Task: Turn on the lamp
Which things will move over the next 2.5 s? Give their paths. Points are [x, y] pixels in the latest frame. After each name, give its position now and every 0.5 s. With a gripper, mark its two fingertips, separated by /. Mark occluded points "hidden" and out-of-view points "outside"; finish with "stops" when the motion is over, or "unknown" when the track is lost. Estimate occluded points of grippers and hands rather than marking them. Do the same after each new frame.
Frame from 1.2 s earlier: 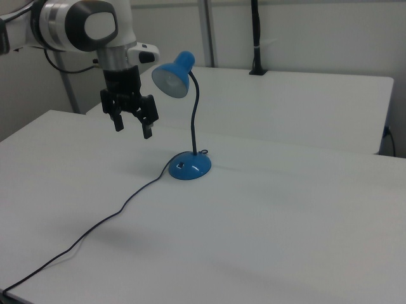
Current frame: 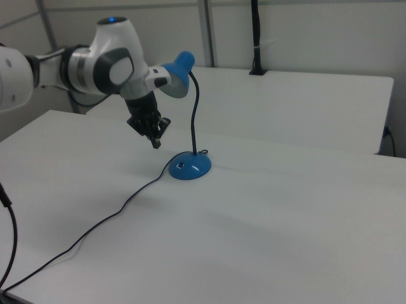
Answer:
black robot gripper: [155, 148]/[158, 147] [166, 156]/[169, 156] [174, 162]/[177, 161] [173, 160]/[175, 159] [169, 155]/[172, 155] [166, 152]/[169, 151]

